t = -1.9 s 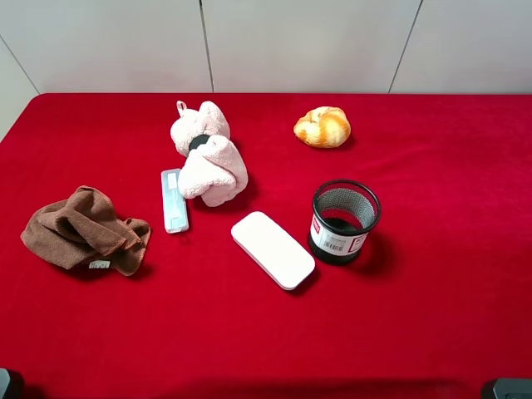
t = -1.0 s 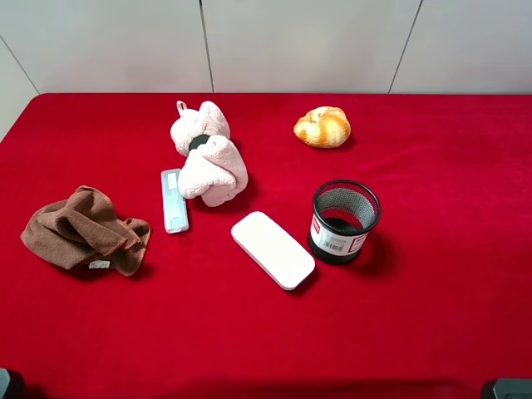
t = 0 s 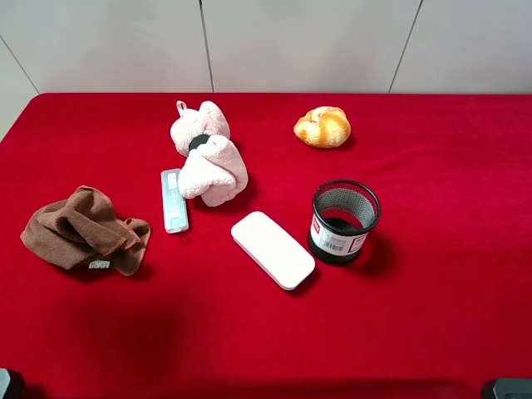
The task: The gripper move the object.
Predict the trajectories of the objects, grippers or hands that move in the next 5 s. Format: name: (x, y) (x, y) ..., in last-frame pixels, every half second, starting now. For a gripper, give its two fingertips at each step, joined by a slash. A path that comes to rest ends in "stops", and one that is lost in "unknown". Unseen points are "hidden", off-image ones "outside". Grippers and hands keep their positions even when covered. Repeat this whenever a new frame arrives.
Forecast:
brown cloth: (85, 231) (85, 231) (85, 231) (85, 231) (86, 234) (86, 237) (86, 238) (85, 231) (81, 205) (74, 163) (67, 122)
black robot gripper: outside (0, 135)/(55, 149) (13, 160)/(79, 176) (34, 199)/(99, 214) (53, 224)/(114, 237) (69, 235)/(112, 244) (86, 237)/(99, 240) (83, 225)/(96, 228) (78, 196)/(91, 198) (72, 151)/(86, 154) (65, 107)/(80, 110)

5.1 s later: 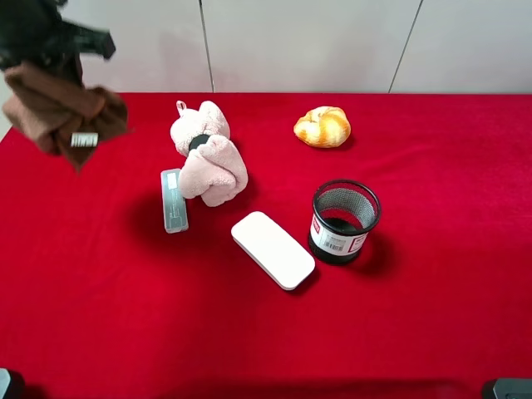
brown cloth: (66, 112) (122, 59) (218, 29) (298, 53) (367, 63) (428, 81) (473, 112) (475, 138) (471, 162) (455, 202) (436, 240)
black robot gripper: (63, 96)/(78, 100) (116, 40)/(131, 44) (209, 8)/(225, 12) (286, 37)/(302, 41) (357, 48)/(373, 53) (416, 69)/(432, 74) (455, 102)/(470, 107) (459, 127)/(475, 132) (457, 151)/(472, 156) (450, 160)/(483, 171) (437, 154)/(504, 177)

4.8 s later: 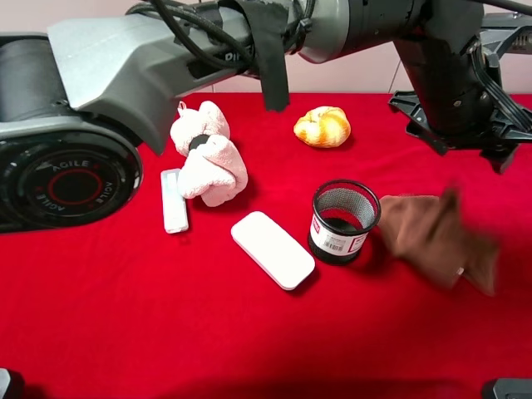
black robot gripper: (441, 155)/(500, 174) (429, 153)/(511, 181) (413, 144)/(496, 180) (406, 115)/(492, 150) (378, 84)/(465, 122) (325, 55)/(412, 99) (214, 46)/(292, 92) (73, 81)/(128, 110) (0, 100)/(43, 119) outside outside

